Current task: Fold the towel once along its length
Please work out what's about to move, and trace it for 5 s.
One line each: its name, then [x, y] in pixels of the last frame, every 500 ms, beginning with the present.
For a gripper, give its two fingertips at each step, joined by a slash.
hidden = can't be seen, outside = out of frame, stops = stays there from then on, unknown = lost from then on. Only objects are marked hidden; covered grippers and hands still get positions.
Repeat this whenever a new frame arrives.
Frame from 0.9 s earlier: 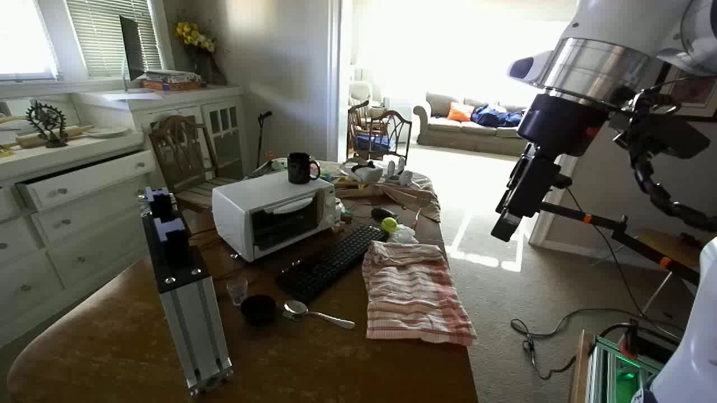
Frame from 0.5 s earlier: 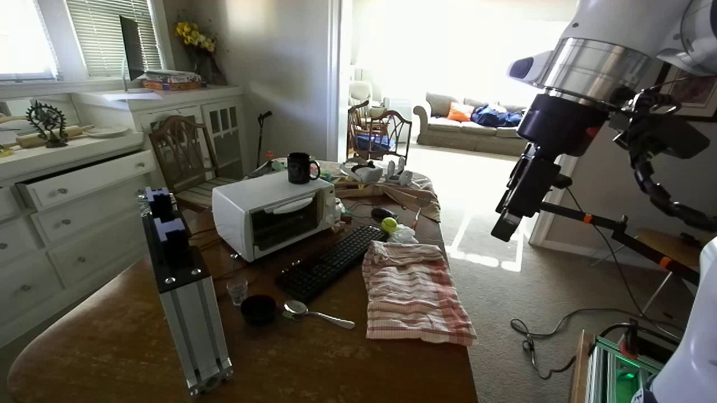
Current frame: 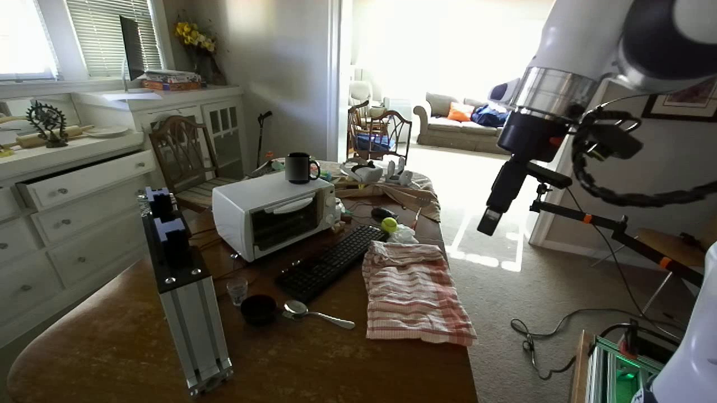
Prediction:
gripper: [491, 218]/[485, 233] [462, 216]/[450, 226] [438, 212]/[426, 227] [435, 214]/[422, 229] [431, 218]/[421, 231] [434, 225]/[428, 236] [436, 235]/[432, 245] [436, 236]/[432, 246] [438, 240]/[434, 250] [438, 246]/[434, 254] [434, 248]/[430, 255]

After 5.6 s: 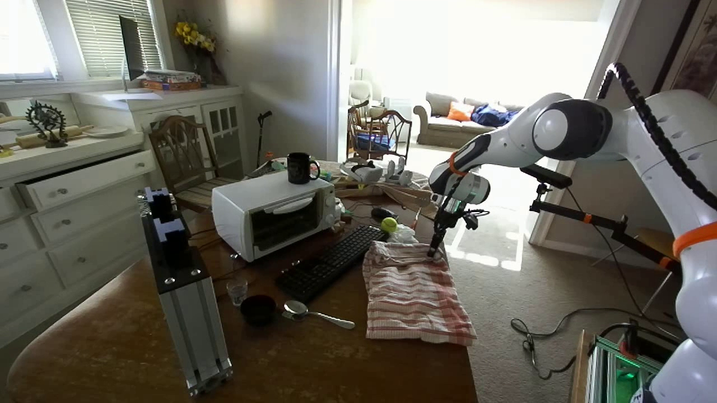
red and white striped towel: [413, 294] [413, 292] [416, 294] [419, 304] [422, 314] [424, 324] [425, 329] [425, 331] [422, 349] [418, 359] [418, 360]
gripper: [432, 256]/[431, 257] [434, 245]/[434, 246] [436, 243]/[436, 244] [432, 256]/[432, 258] [429, 271]/[429, 275] [432, 293]/[433, 297] [428, 300]/[428, 305] [426, 304]/[426, 309] [416, 340]/[415, 346] [417, 387]/[417, 395] [408, 391]/outside

